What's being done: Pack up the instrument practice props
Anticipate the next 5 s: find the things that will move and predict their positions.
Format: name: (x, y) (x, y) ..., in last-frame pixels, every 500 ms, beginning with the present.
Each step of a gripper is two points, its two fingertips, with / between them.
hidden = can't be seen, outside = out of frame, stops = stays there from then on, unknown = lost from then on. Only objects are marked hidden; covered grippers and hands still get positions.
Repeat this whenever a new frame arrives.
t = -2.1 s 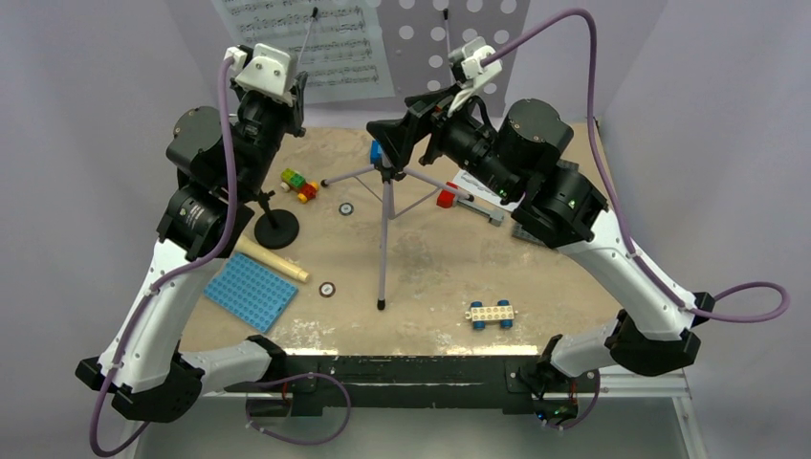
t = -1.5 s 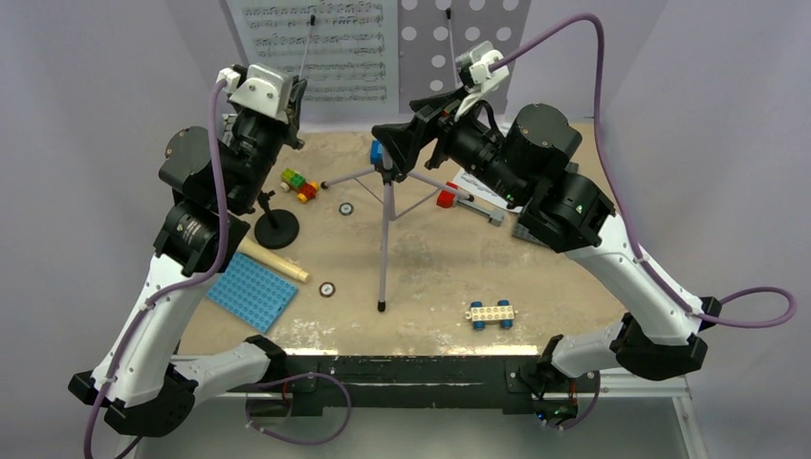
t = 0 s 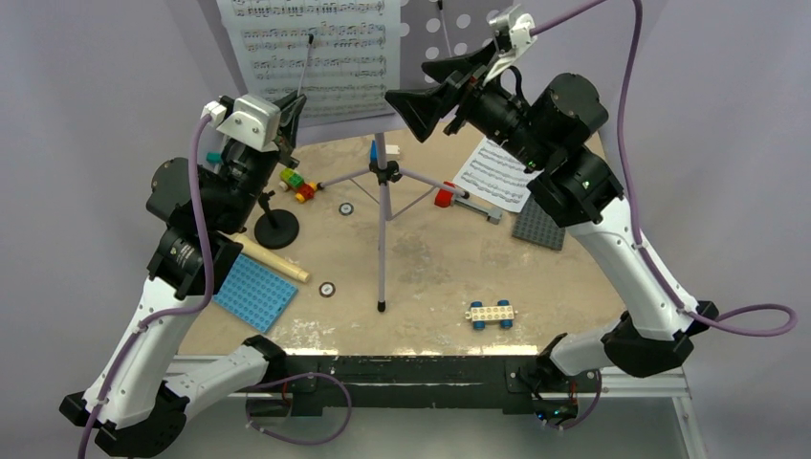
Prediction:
sheet music page: (312, 55) (314, 55) (318, 55) (409, 81) (502, 107) (550, 140) (518, 186) (505, 181) (508, 131) (504, 167) (507, 164)
robot's left gripper: (302, 93)/(302, 93) (304, 93)/(304, 93) (306, 93)/(306, 93) (306, 93)/(306, 93) (304, 92)/(304, 92) (284, 88)/(325, 107) (247, 131)/(299, 156) (295, 203)/(330, 218) (314, 224)/(345, 234) (325, 239)/(353, 246) (326, 242)/(354, 247)
robot's right gripper: (388, 91)/(423, 63) (365, 79)/(388, 54) (373, 73)/(379, 67) (398, 72)/(398, 72) (502, 128)/(502, 128) (558, 186)/(558, 186) (510, 211)/(510, 211) (531, 153)/(531, 153) (518, 129)/(518, 129) (524, 180)/(524, 180) (526, 171)/(528, 173)

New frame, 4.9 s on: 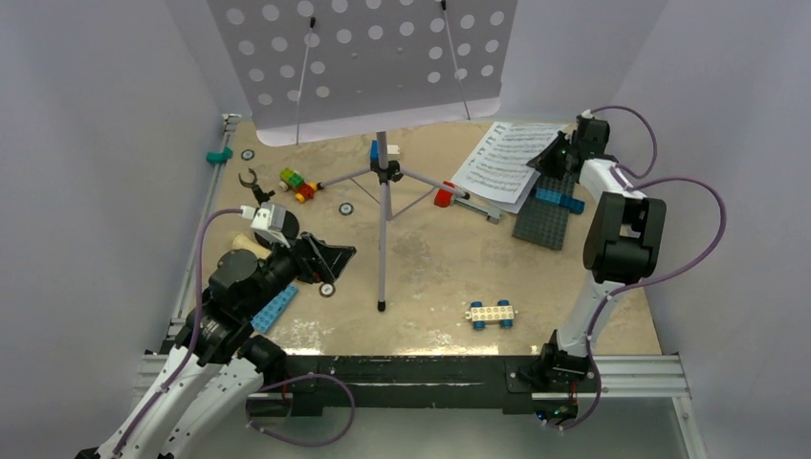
lilac perforated music stand: (373, 105) (373, 105) (373, 105) (373, 105) (373, 105) (373, 105) (377, 105) (389, 112) stops
robot's left gripper: (326, 241)/(354, 247) (327, 242)/(355, 247) (334, 229)/(363, 232) (342, 186)/(375, 199) (352, 126)/(385, 141) (374, 126)/(400, 137) (377, 120)/(401, 130) (383, 122)/(415, 138) (371, 133)/(408, 149) (384, 142)/(418, 160) (391, 121)/(420, 134)
robot's right gripper: (530, 164)/(530, 164) (521, 172)/(534, 184) (527, 155)/(541, 166) (484, 209)/(496, 213) (474, 246)/(485, 248) (472, 252)/(482, 253) stops

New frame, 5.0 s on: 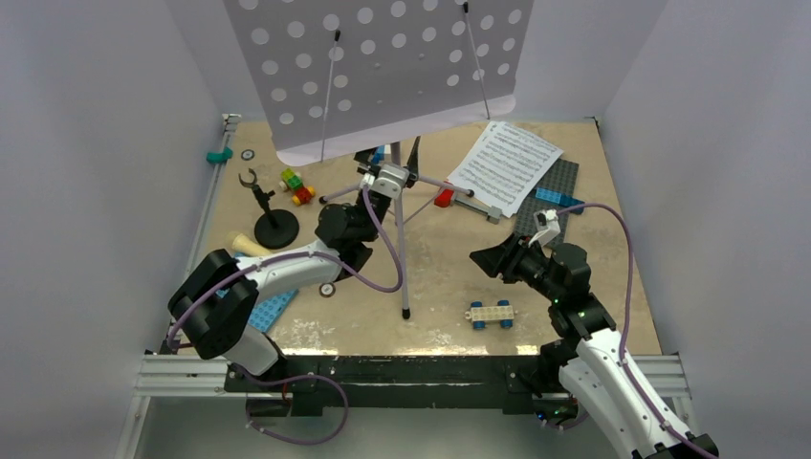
lilac perforated music stand: (390, 114) (393, 114) (391, 115) (381, 122) (377, 126) (373, 127) (372, 127) (375, 127) stops
robot's left gripper: (392, 120)/(420, 133) (396, 116)/(411, 121) (395, 119)/(406, 123) (390, 130)/(399, 135) (388, 140)/(396, 145) (386, 141)/(394, 146) (386, 141)/(394, 147) (388, 142)/(395, 147) (392, 143)/(399, 148) stops
robot's right gripper: (471, 253)/(482, 254) (470, 255)/(481, 256) (469, 256)/(480, 256) (454, 239)/(465, 241) (416, 205)/(427, 209) (397, 207)/(407, 212) (394, 204)/(397, 207) (395, 205)/(398, 204) (398, 208)/(409, 203) (400, 211)/(409, 208) (400, 204)/(403, 203)

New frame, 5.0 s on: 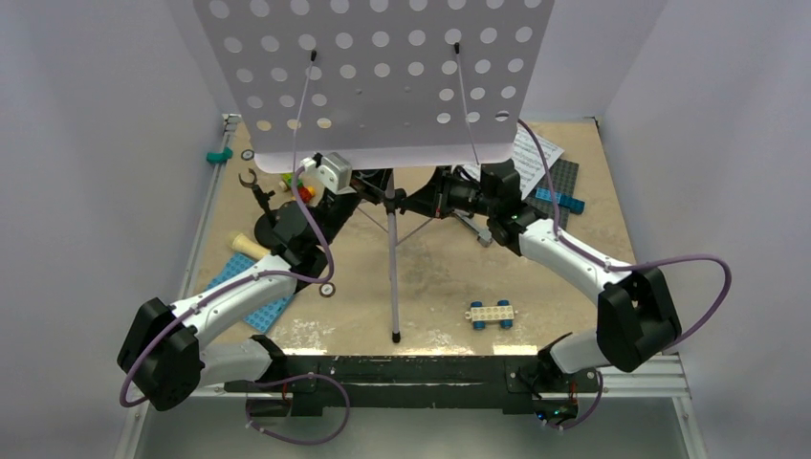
lilac perforated music stand: (381, 128) (386, 129) (389, 129) (392, 130) (393, 131) (393, 131) (395, 132) (395, 132) (393, 133) (402, 136) (403, 136)
robot's left gripper: (394, 146)/(400, 151) (398, 149)/(405, 155) (398, 150)/(405, 155) (402, 150)/(408, 156) (401, 149)/(407, 154) (401, 150)/(408, 155) (404, 152)/(411, 157) (404, 153)/(410, 158) (403, 153)/(410, 159) (410, 156)/(417, 162) (410, 156)/(417, 162)
robot's right gripper: (401, 204)/(402, 204) (406, 206)/(407, 205) (404, 208)/(405, 207) (406, 218)/(433, 193) (398, 273)/(420, 247) (419, 239)/(430, 241) (412, 206)/(414, 217) (409, 207)/(410, 212) (408, 208)/(409, 208) (414, 213)/(415, 212) (419, 236)/(441, 218)

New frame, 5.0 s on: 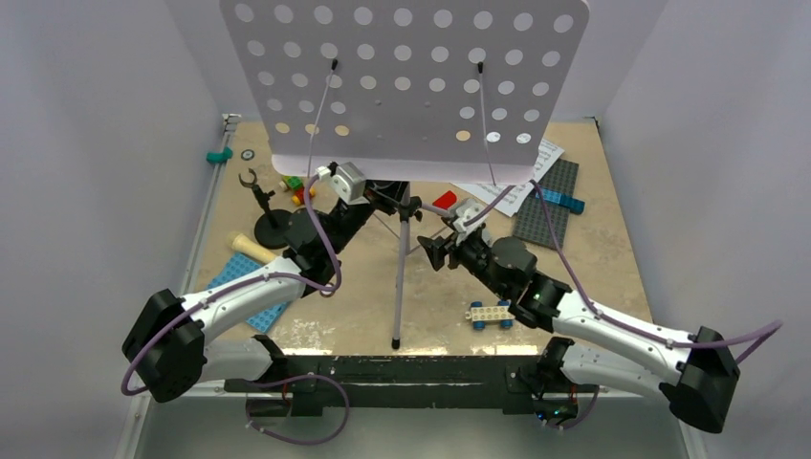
lilac perforated music stand: (403, 136) (399, 138) (387, 142) (375, 144) (376, 144) (376, 143) (379, 145) (384, 152) (384, 155) (379, 157) (374, 158)
robot's left gripper: (410, 156)/(417, 162) (408, 161)/(415, 166) (401, 169)/(407, 174) (394, 171)/(401, 175) (393, 171)/(400, 175) (394, 171)/(401, 175) (393, 170)/(400, 174) (403, 178)/(410, 182) (396, 183)/(403, 187) (390, 185)/(396, 190) (390, 185)/(397, 190)
robot's right gripper: (419, 236)/(440, 218) (429, 254)/(449, 239) (417, 241)/(439, 226) (403, 228)/(417, 213) (399, 220)/(402, 216) (399, 218)/(400, 215) (398, 215)/(404, 205) (425, 229)/(448, 210) (398, 270)/(413, 256) (385, 244)/(401, 232) (381, 239)/(384, 237)

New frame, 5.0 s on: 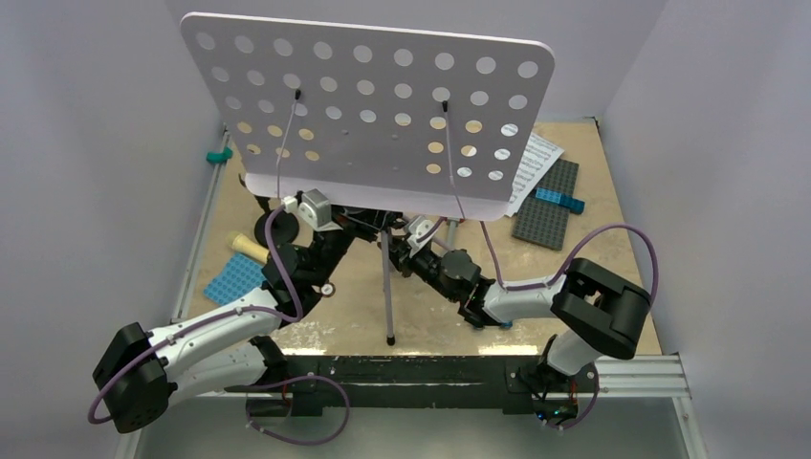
lilac perforated music stand: (374, 158) (370, 153) (367, 147) (369, 147) (379, 156) (390, 165) (389, 166) (385, 164) (379, 161) (367, 138) (367, 129)
robot's left gripper: (390, 185)/(397, 190) (386, 182)/(393, 187) (390, 176)/(397, 181) (386, 167)/(394, 171) (393, 175)/(400, 180) (404, 194)/(410, 200) (399, 194)/(405, 199) (396, 190)/(402, 195) (392, 188)/(399, 193) (388, 170)/(395, 174) (389, 162)/(397, 166)
robot's right gripper: (381, 239)/(384, 237) (383, 240)/(388, 236) (388, 242)/(392, 237) (394, 245)/(398, 240) (394, 251)/(398, 246) (391, 259)/(400, 249) (392, 272)/(403, 260) (386, 261)/(394, 254) (391, 259)/(395, 255) (400, 257)/(404, 253) (399, 264)/(403, 259)

